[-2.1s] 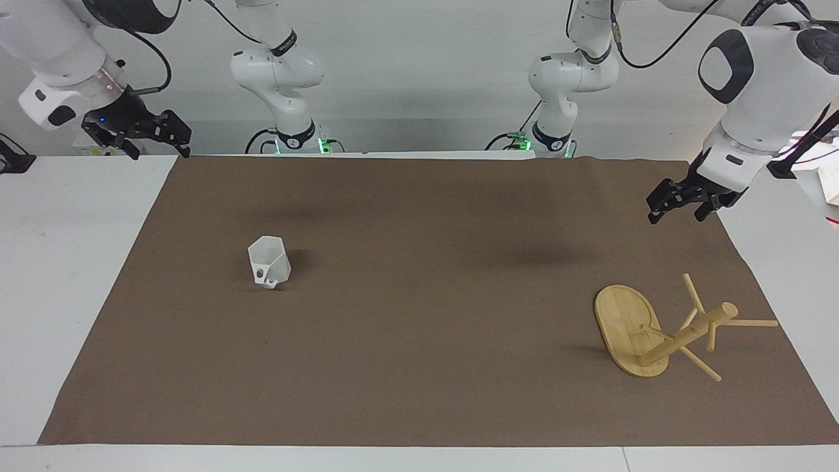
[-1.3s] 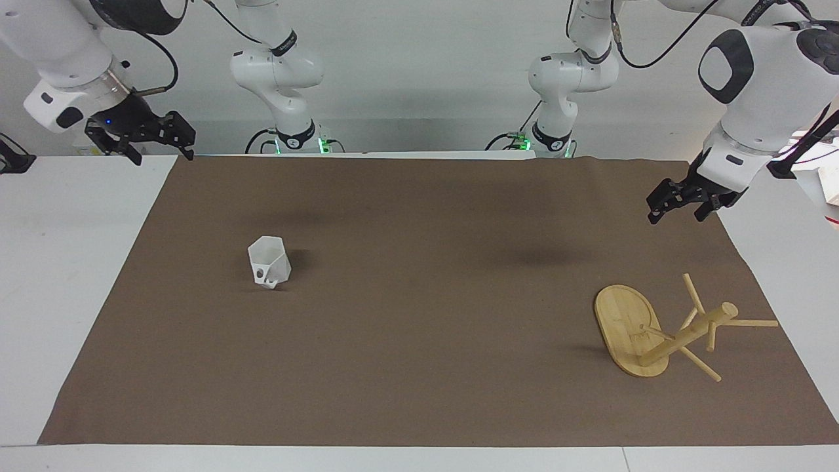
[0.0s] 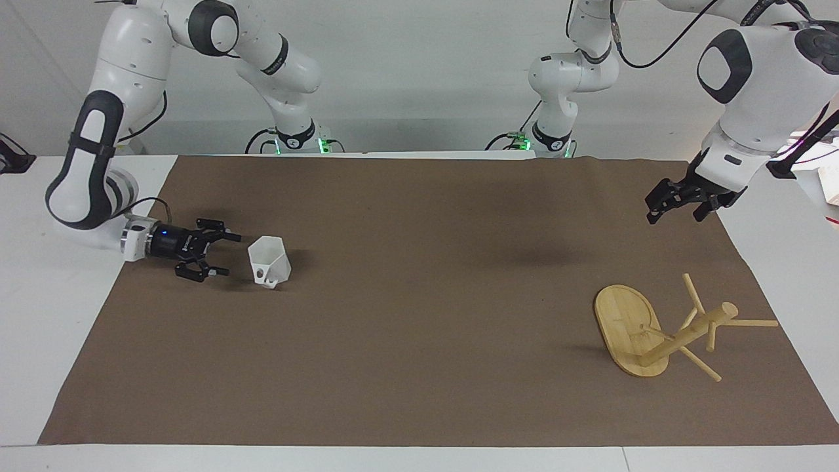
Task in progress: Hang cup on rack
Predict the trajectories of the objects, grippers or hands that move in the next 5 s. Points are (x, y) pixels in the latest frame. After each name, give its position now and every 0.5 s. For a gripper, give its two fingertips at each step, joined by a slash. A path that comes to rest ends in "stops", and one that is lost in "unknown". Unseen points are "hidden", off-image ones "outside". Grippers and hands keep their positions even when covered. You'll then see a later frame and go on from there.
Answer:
white faceted cup: (269, 261) (269, 261) (270, 261) (273, 260) (271, 261) (281, 264) (350, 269) (427, 270) (456, 269) stops
robot's left gripper: (653, 220)/(697, 217) (653, 220)/(696, 217) (652, 219)/(695, 217) (651, 219)/(694, 216) (651, 218)/(694, 215) (650, 218)/(693, 215) (581, 229)/(620, 222) (492, 230)/(530, 228) (452, 255)/(488, 252) (462, 262)/(491, 258) (477, 263)/(479, 263)
robot's right gripper: (230, 272)/(241, 240) (249, 276)/(258, 247) (265, 275)/(272, 246) (276, 278)/(282, 248) (284, 279)/(289, 249) (295, 280)/(299, 256) (371, 299)/(377, 270) (444, 290)/(451, 260) (461, 287)/(468, 259) stops

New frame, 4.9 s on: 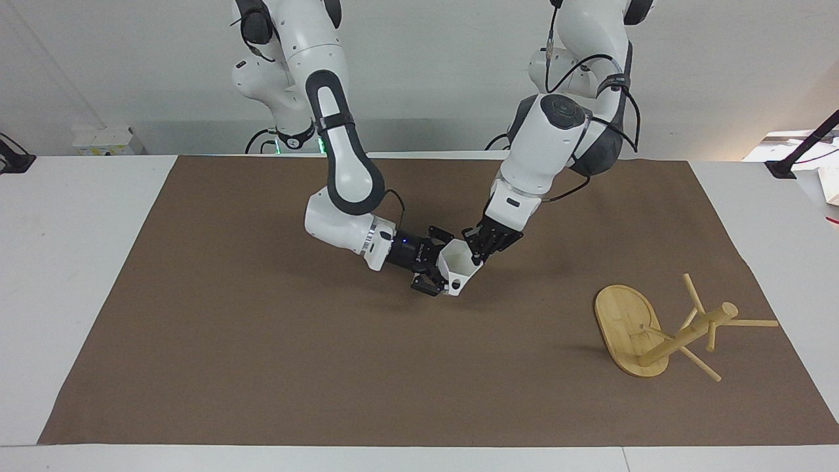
white faceted cup: (458, 267) (459, 268) (479, 280) (565, 313) (596, 322) (616, 326) (618, 328) (617, 329) (619, 327) (622, 325) (636, 327)
robot's left gripper: (475, 263)/(480, 263) (479, 265)/(481, 264) (502, 274)/(504, 274) (591, 298)/(592, 297) (616, 304)/(616, 303) (633, 306)/(632, 305) (632, 309)/(631, 308) (631, 310)/(631, 309) (634, 310)/(634, 309) (636, 305)/(636, 304) (646, 302)/(646, 301)
robot's right gripper: (463, 287)/(470, 258) (461, 289)/(469, 257) (428, 292)/(438, 256) (295, 289)/(305, 252) (206, 239)/(224, 200) (147, 191)/(192, 168) (135, 140)/(182, 135) (138, 136)/(187, 135) stops

